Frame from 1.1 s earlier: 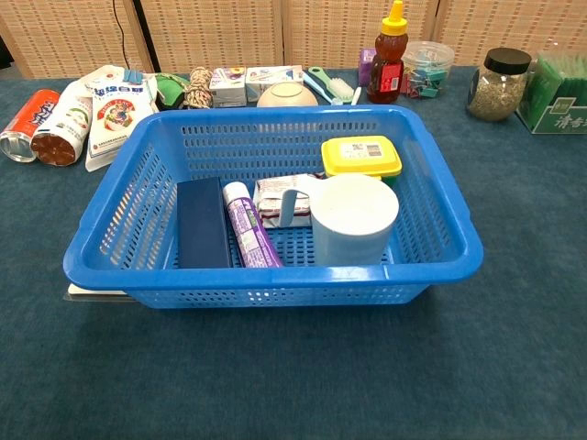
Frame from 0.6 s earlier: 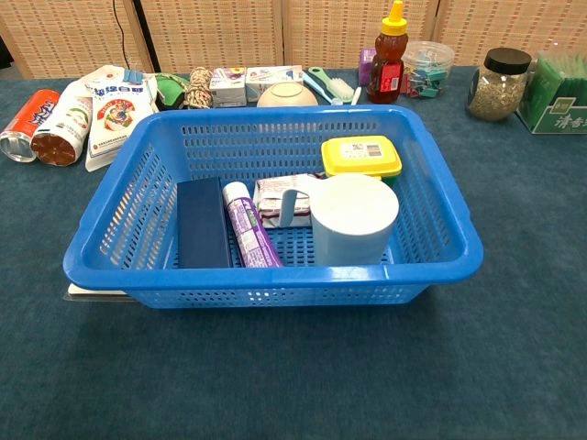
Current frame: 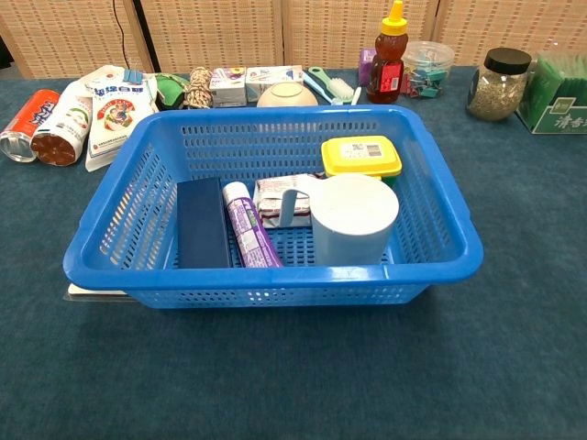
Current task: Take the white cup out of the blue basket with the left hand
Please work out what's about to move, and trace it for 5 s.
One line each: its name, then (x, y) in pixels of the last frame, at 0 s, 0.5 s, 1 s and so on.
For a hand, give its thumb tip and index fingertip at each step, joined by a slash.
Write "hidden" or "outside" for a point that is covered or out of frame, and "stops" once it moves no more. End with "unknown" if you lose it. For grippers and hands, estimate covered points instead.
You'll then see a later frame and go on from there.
white plastic cup: (348, 225) (348, 225) (348, 225) (348, 225) (348, 225) (348, 225) (340, 221) (353, 151) (268, 37) (103, 48) (43, 123)
five-fingered robot hand: outside (98, 133)/(206, 0) (199, 181)/(336, 71) (275, 232)/(413, 142) (297, 252)/(423, 170) (302, 258)/(420, 178) (306, 247)/(392, 185) (324, 176)/(404, 93) (230, 41)/(300, 14) (65, 58)/(117, 16) (15, 141)/(67, 84)

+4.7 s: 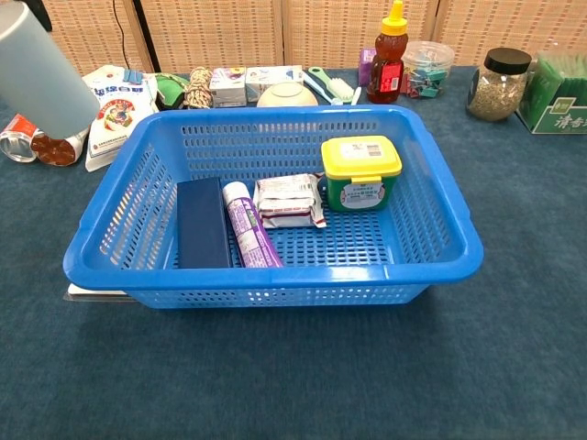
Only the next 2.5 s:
white plastic cup: (37, 71) (48, 158) (72, 168) stops
five-fingered robot hand: (0, 87)/(49, 27) (25, 177)/(79, 121) (53, 186)/(111, 122) outside outside outside

